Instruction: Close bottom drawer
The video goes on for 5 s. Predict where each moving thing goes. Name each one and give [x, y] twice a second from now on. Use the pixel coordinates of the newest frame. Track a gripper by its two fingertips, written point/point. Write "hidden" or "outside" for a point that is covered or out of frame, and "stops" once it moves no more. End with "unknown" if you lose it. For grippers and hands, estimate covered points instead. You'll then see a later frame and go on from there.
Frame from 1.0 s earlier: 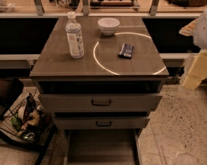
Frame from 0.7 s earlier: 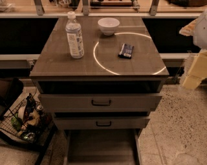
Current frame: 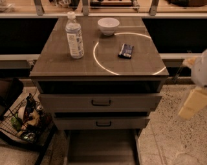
robot gripper with yellow fingers: [183, 63]/[181, 117] [177, 88]/[175, 132] [171, 114]/[170, 147] [167, 133]/[166, 154] [167, 139]/[166, 146] [166, 147]/[165, 154] outside outside outside outside outside

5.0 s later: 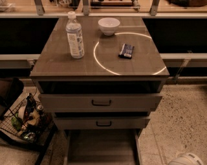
grey drawer with black handle: [103, 151] [103, 151] [103, 151] [103, 151] [103, 151] [103, 151] [103, 151] [103, 150] [103, 148] [102, 144] [102, 142]
robot gripper with yellow fingers: outside outside outside outside outside outside outside outside outside [113, 162]/[115, 163] [108, 157]/[110, 158]

